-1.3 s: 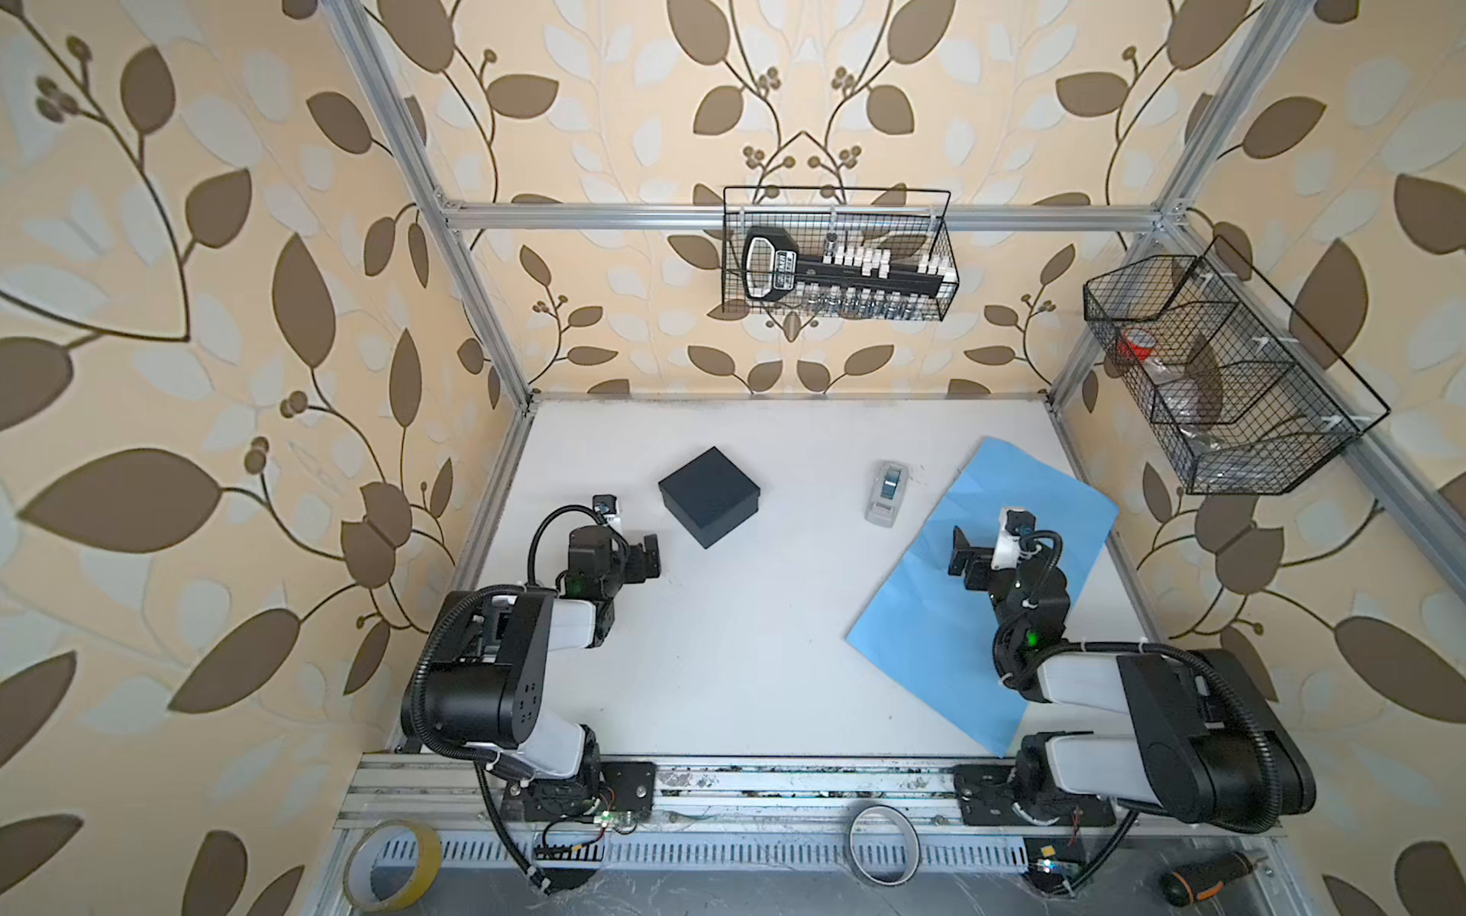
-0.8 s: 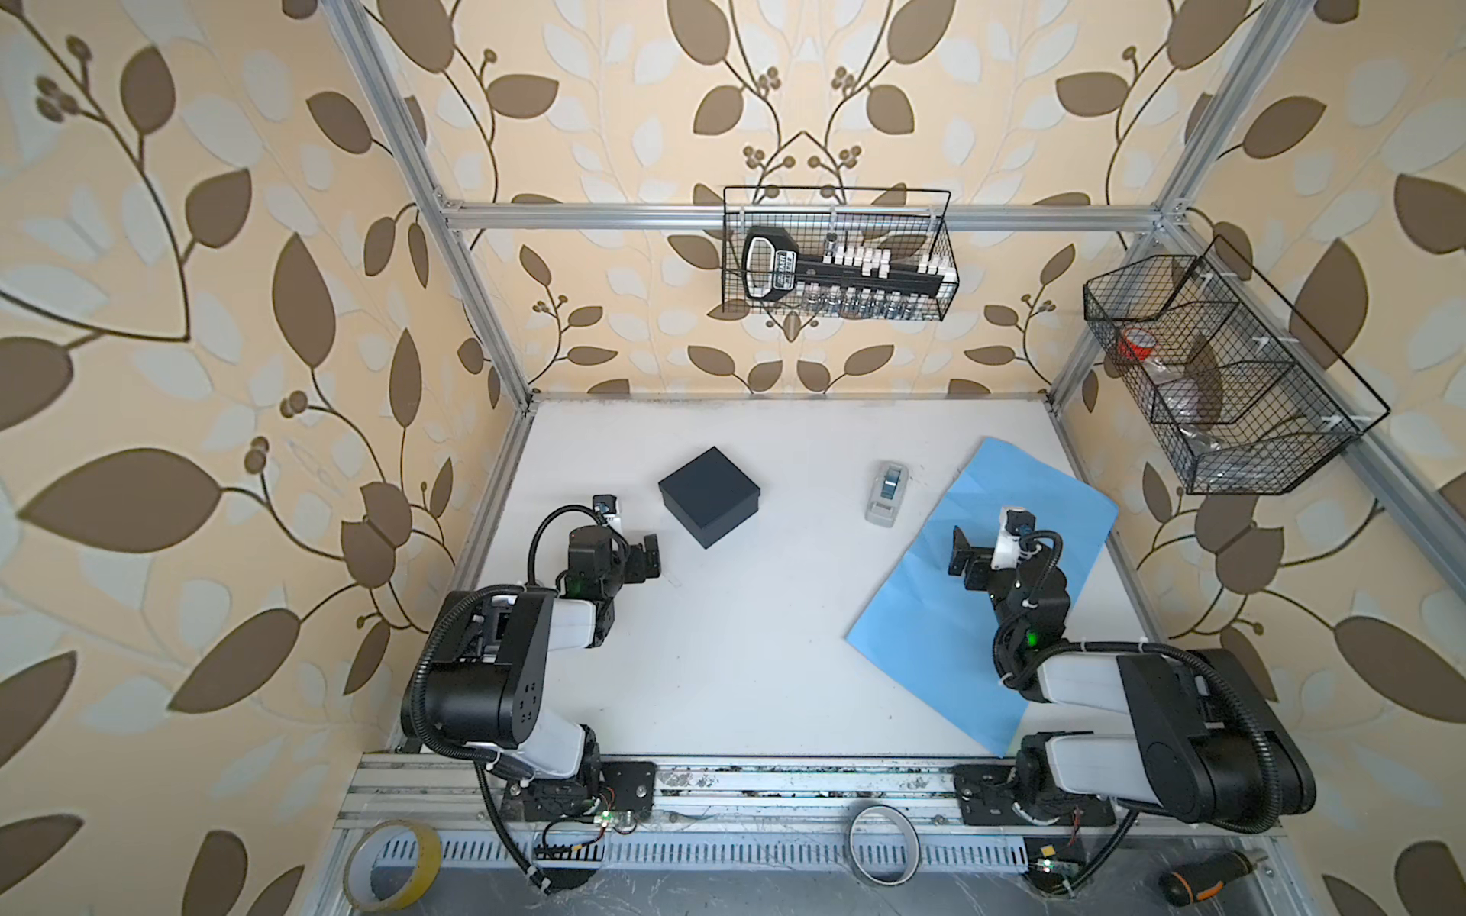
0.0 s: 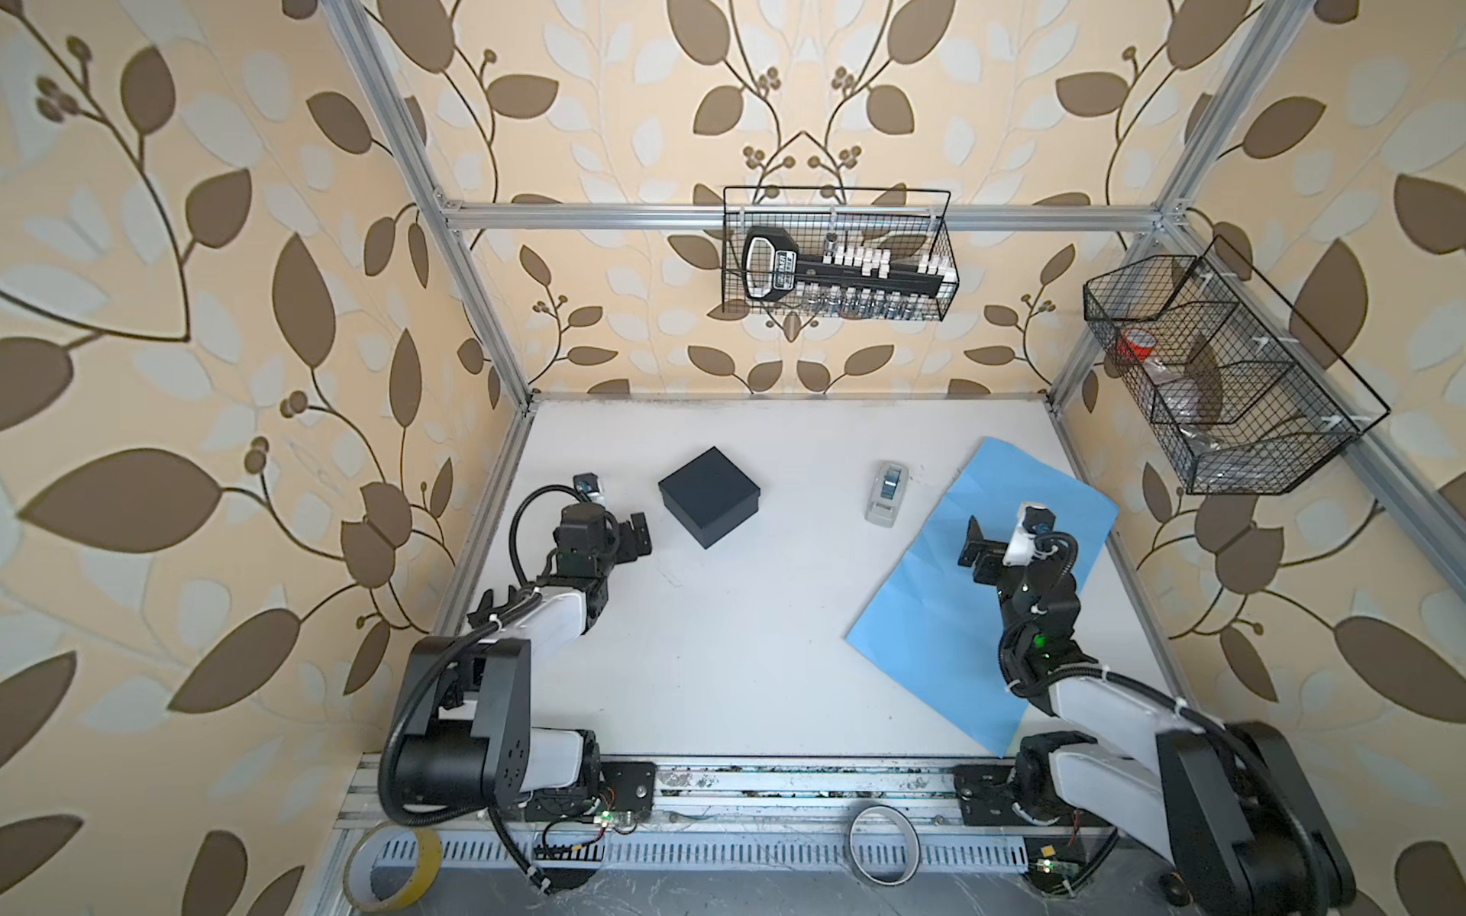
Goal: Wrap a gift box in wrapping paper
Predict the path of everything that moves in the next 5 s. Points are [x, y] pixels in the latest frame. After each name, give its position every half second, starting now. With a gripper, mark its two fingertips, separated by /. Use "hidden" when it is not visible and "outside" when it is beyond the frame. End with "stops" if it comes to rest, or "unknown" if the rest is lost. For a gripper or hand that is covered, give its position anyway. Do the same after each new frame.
blue wrapping paper sheet: [983, 589] [983, 589] [983, 589] [983, 589] [972, 590] [948, 584] [899, 600] [861, 611] [877, 600] [872, 600] [864, 602]
robot's left gripper: [584, 529]/[637, 519] [697, 536]/[737, 528] [825, 637]/[856, 643] [843, 638]/[872, 643] [867, 631]/[875, 632] [819, 605]/[820, 605] [764, 594]/[765, 594] [731, 566]/[731, 567] [738, 537]/[738, 538] [745, 507]/[757, 532] [661, 481]/[715, 486]
robot's right gripper: [974, 519]/[1035, 528] [934, 525]/[978, 538] [924, 579]/[964, 591] [916, 581]/[955, 592] [915, 582]/[954, 593] [905, 567]/[945, 574] [895, 557]/[934, 562] [888, 559]/[928, 563] [890, 571]/[931, 578] [892, 610]/[925, 617] [873, 591]/[907, 593]

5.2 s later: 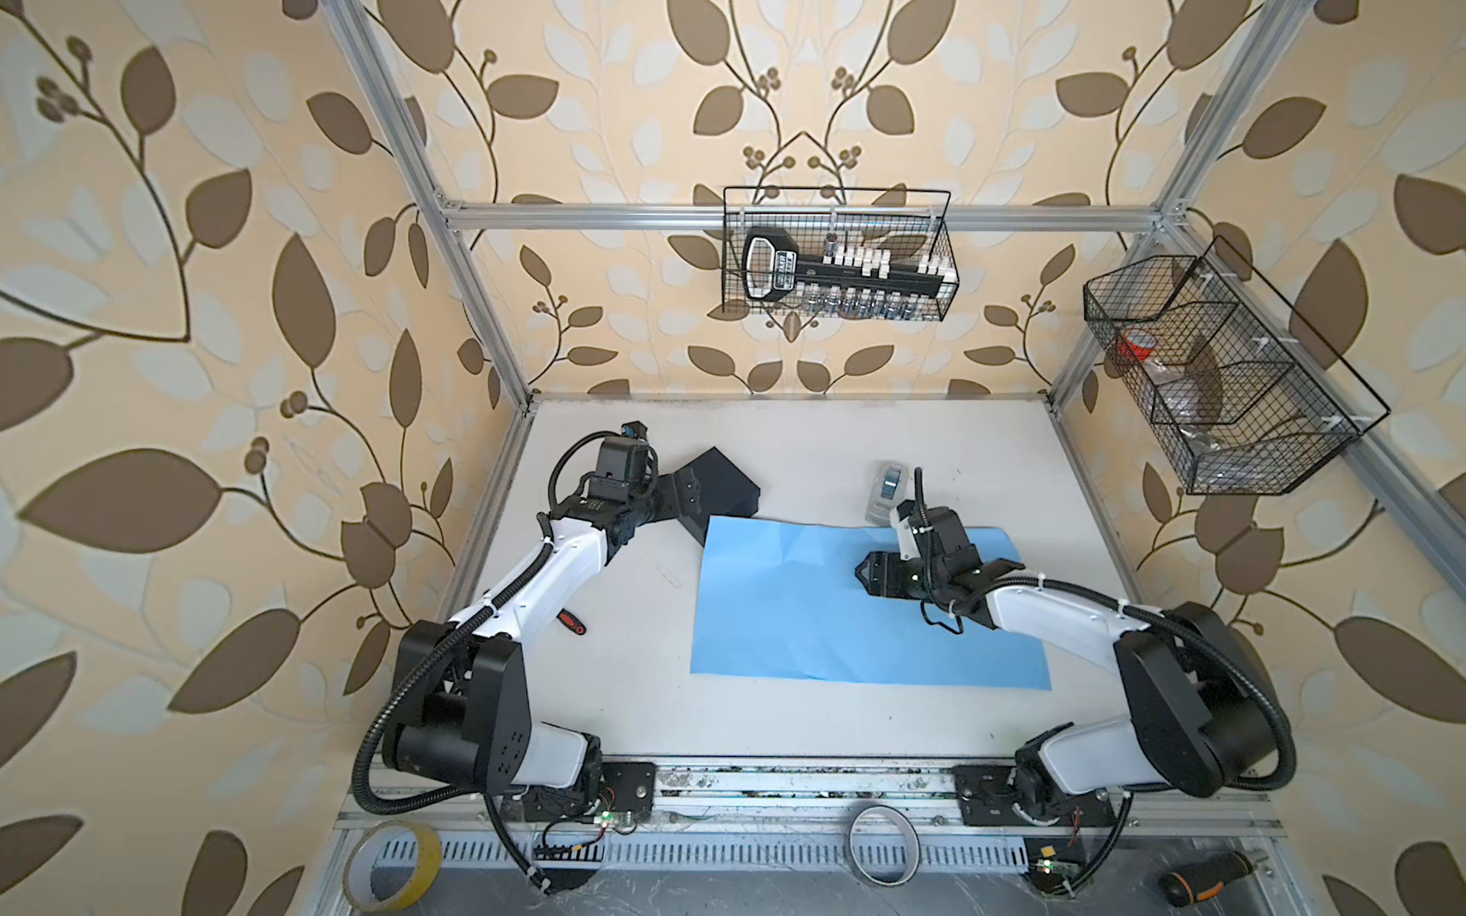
dark navy gift box: [710, 495] [717, 490] [724, 485] [731, 481] [746, 480] [762, 479] [787, 485] [818, 520] [829, 574] [831, 599] [829, 600]
blue wrapping paper sheet: [864, 602] [854, 606] [844, 610] [834, 614] [834, 614] [834, 614] [834, 614] [834, 614] [828, 627] stops
robot's left gripper: [644, 496]/[696, 486] [674, 511]/[714, 490] [675, 498]/[714, 474] [692, 486]/[723, 466] [723, 477]/[752, 460] [731, 485]/[758, 466] [756, 484]/[777, 466] [786, 509]/[807, 495] [800, 607]/[827, 597] [782, 590]/[823, 581] [727, 575]/[755, 560]
robot's right gripper: [857, 572]/[893, 575] [832, 581]/[863, 581] [800, 556]/[838, 552] [764, 482]/[805, 483] [773, 457]/[810, 461] [768, 462]/[794, 467] [801, 462]/[817, 468] [836, 493]/[851, 498] [846, 568]/[864, 571] [849, 583]/[881, 588] [880, 573]/[912, 587]

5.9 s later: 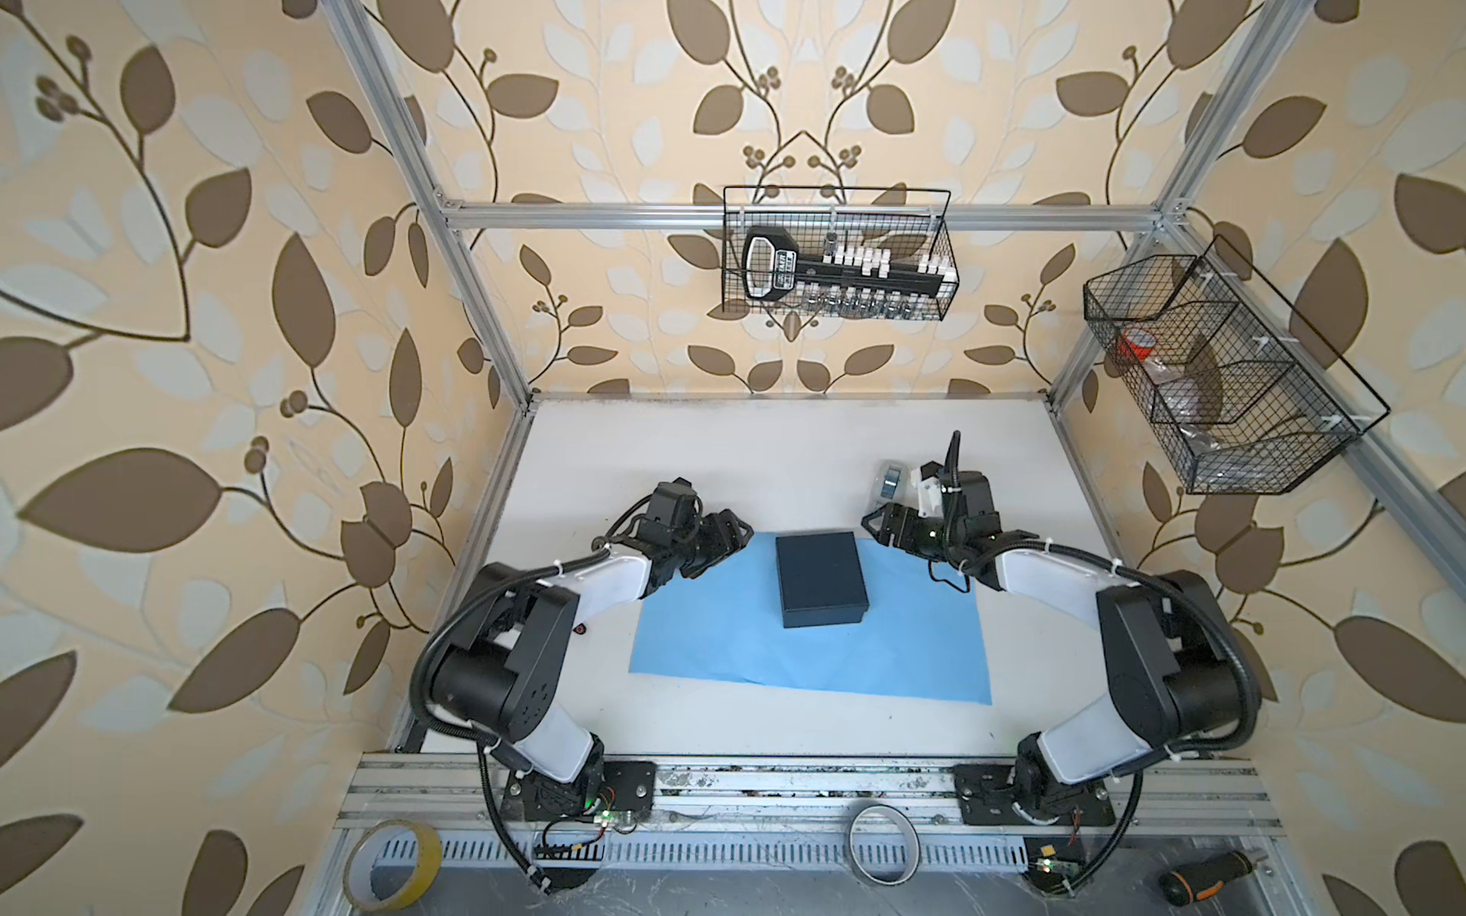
dark navy gift box: [820, 579] [822, 579] [825, 584] [821, 589] [820, 591] [817, 591] [810, 596] [804, 604] stops
blue wrapping paper sheet: [811, 614] [813, 614] [813, 618] [813, 620] [813, 621] [812, 621] [804, 629] [797, 641] stops
robot's left gripper: [720, 550]/[751, 531] [769, 568]/[809, 555] [781, 581]/[813, 577] [773, 589]/[800, 589] [728, 563]/[751, 550] [739, 564]/[746, 560] [741, 567]/[743, 565] [738, 566]/[741, 564] [725, 560]/[757, 549] [821, 542]/[864, 567] [828, 561]/[854, 588]
robot's right gripper: [864, 521]/[896, 533] [880, 564]/[905, 574] [894, 577]/[917, 587] [892, 566]/[915, 576] [855, 561]/[888, 568] [825, 593]/[860, 599] [820, 603]/[848, 609] [811, 610]/[840, 617] [875, 598]/[900, 610] [890, 596]/[909, 605] [892, 593]/[909, 603]

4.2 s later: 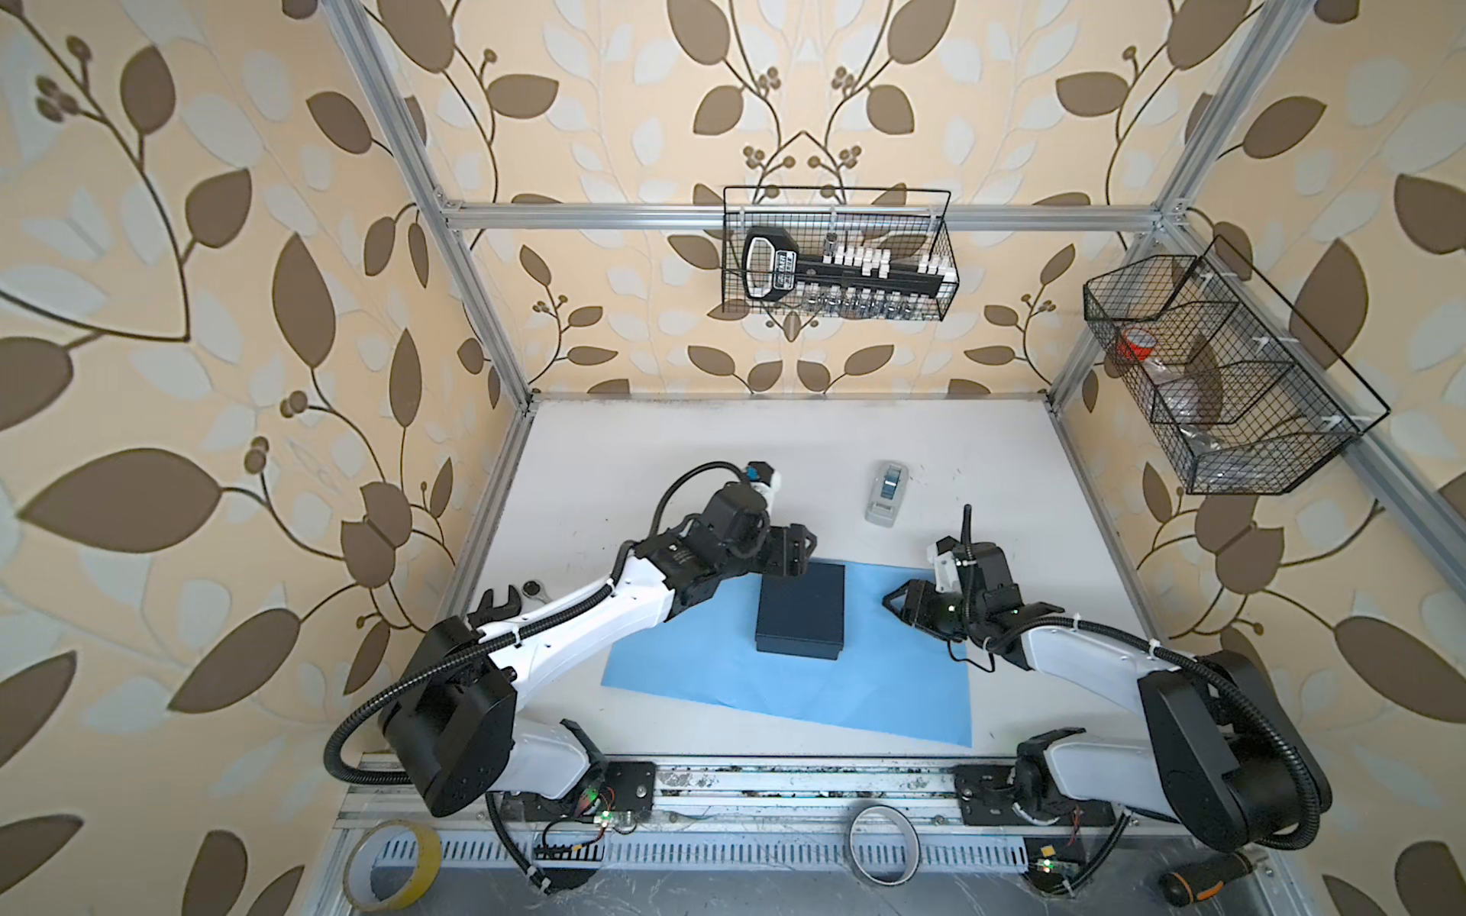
dark navy gift box: [799, 609] [799, 612] [798, 614] [797, 615] [797, 614] [797, 614] [797, 614] [797, 614] [793, 596] [788, 583] [786, 582]
blue wrapping paper sheet: [795, 646] [797, 642] [798, 639] [799, 636] [799, 634] [799, 634] [799, 634] [799, 634] [794, 616] [789, 603] [788, 602]
robot's left gripper: [768, 535]/[811, 540] [829, 548]/[866, 576] [828, 567]/[853, 592] [818, 554]/[852, 581] [800, 591]/[826, 597] [796, 588]/[814, 590] [784, 566]/[805, 568] [747, 608]/[778, 602] [760, 607]/[777, 601] [745, 583]/[765, 576] [739, 563]/[771, 552]
robot's right gripper: [885, 602]/[905, 612] [891, 594]/[909, 603] [892, 593]/[909, 602] [887, 585]/[905, 594] [892, 577]/[928, 588] [874, 586]/[903, 594] [868, 567]/[899, 576] [824, 604]/[858, 604] [813, 600]/[835, 603] [798, 576]/[826, 580] [913, 531]/[957, 547]

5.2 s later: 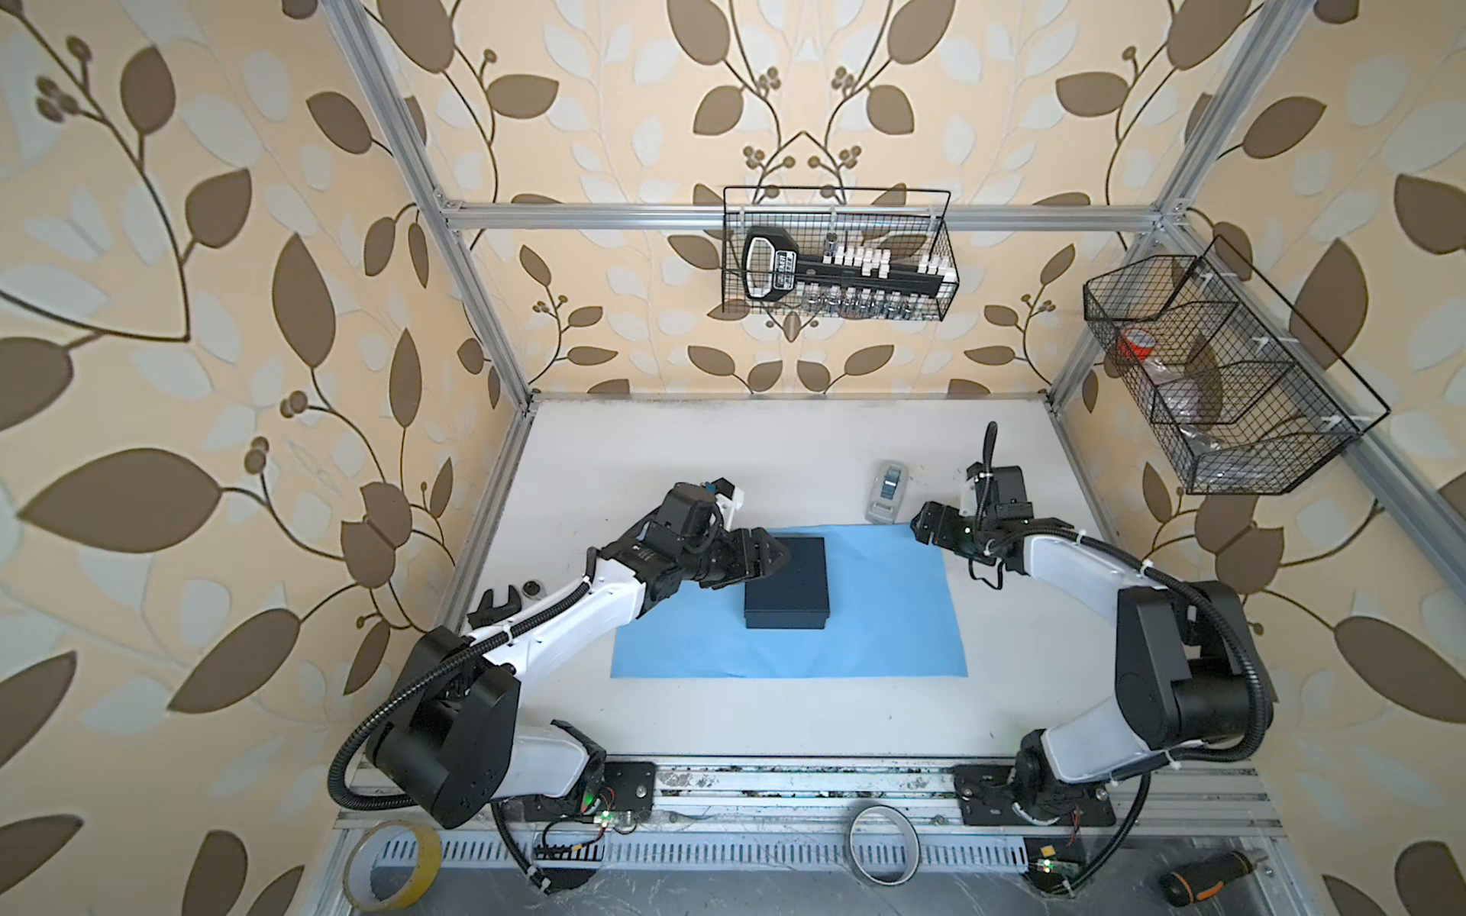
robot's left gripper: [755, 564]/[787, 554] [785, 578]/[814, 572] [786, 576]/[815, 572] [786, 576]/[815, 572] [786, 576]/[815, 572] [807, 549]/[841, 544] [845, 579]/[876, 572] [863, 558]/[895, 549] [872, 551]/[903, 542] [876, 552]/[896, 548] [884, 553]/[885, 552]
robot's right gripper: [914, 524]/[958, 539] [900, 531]/[934, 544] [910, 554]/[936, 571] [917, 571]/[933, 582] [920, 578]/[922, 579] [894, 571]/[897, 573] [884, 578]/[887, 579] [883, 573]/[887, 575] [878, 568]/[884, 571] [865, 572]/[874, 575] [866, 574]/[877, 577]

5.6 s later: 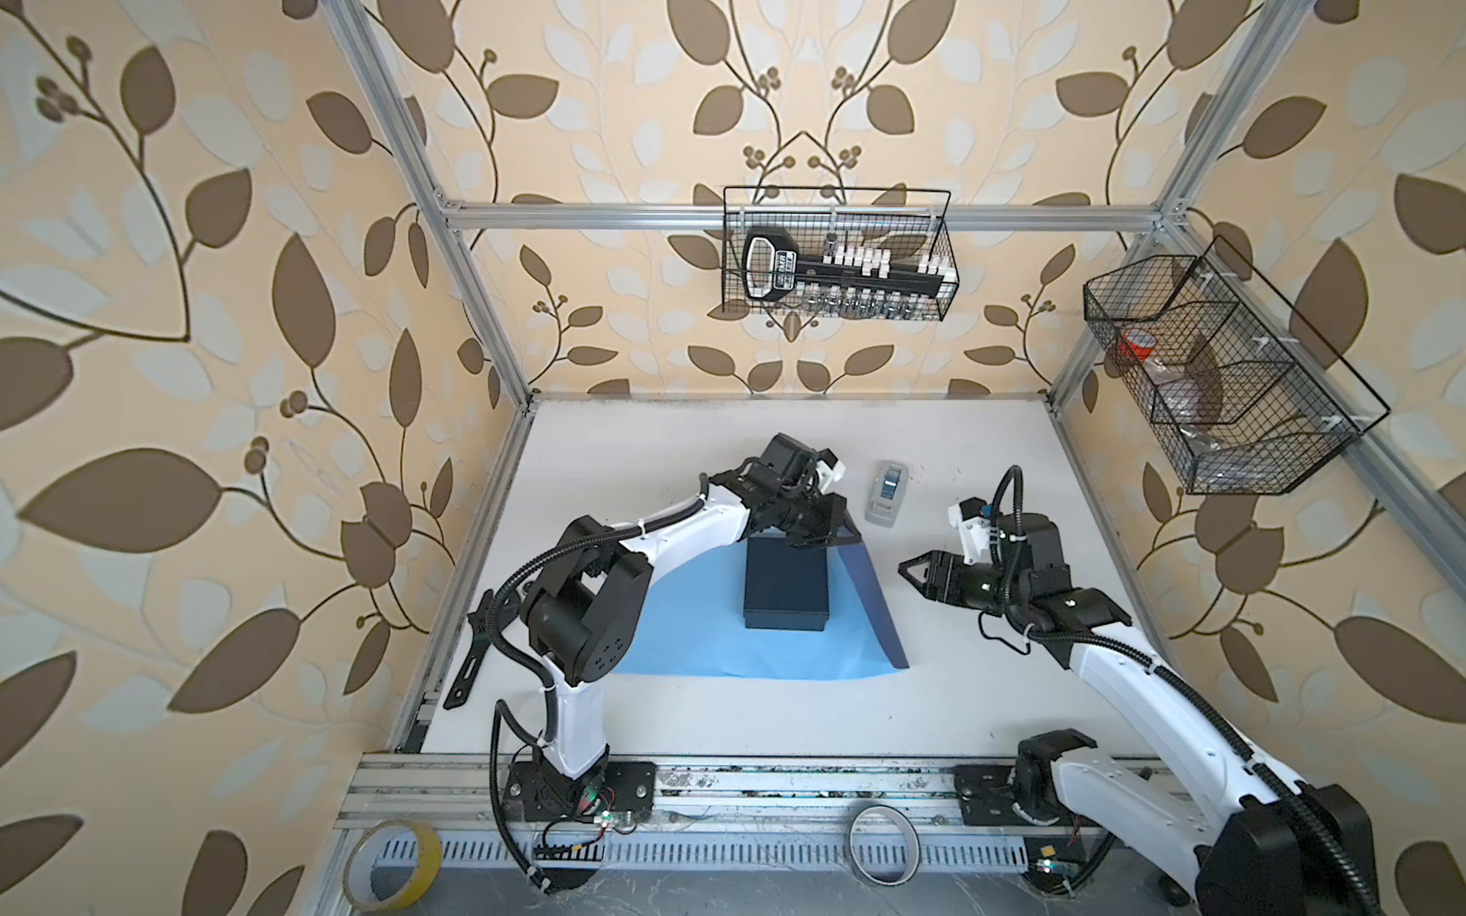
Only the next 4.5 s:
robot's left gripper: [858, 537]/[859, 537] [795, 532]/[796, 532] [775, 526]/[775, 526] [770, 533]/[771, 533] [743, 547]/[760, 538] [723, 583]/[755, 566] [744, 584]/[767, 573] [752, 577]/[766, 571] [750, 577]/[766, 569] [743, 592]/[774, 579]
robot's right gripper: [900, 568]/[924, 574] [856, 573]/[890, 575] [818, 565]/[857, 568] [796, 568]/[838, 569] [790, 576]/[833, 575] [785, 576]/[828, 574] [786, 575]/[830, 573] [811, 556]/[850, 559] [799, 566]/[834, 568] [799, 565]/[832, 568]

